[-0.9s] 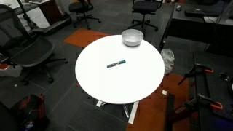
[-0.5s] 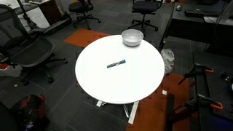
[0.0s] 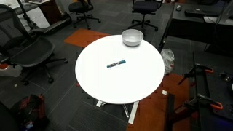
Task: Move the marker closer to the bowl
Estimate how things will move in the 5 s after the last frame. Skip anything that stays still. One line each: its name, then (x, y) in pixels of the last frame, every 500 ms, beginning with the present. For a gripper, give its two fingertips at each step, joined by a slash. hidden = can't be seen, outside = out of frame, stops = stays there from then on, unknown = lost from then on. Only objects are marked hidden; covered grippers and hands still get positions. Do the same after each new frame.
gripper: outside (189, 4)/(197, 16) (157, 23)/(161, 36) (138, 34)/(142, 46) (127, 42)/(131, 54) (121, 47)/(124, 57) (117, 51)/(120, 61) (116, 55)/(120, 65) (115, 59)/(118, 68) (115, 63)/(116, 67) (115, 63)/(115, 65)

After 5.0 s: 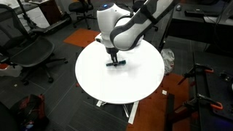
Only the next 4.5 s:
teal marker: (116, 63) (111, 58) (105, 52) (106, 48) (108, 47) (110, 50) stops
gripper: (115, 63)/(115, 65) (110, 57)/(110, 59) (105, 51)/(103, 53) (106, 47)/(105, 48) (109, 46)/(107, 47) (110, 44)/(104, 48) (108, 37)/(97, 42) (111, 26)/(101, 33) (132, 16)/(122, 24) (151, 9)/(143, 17)

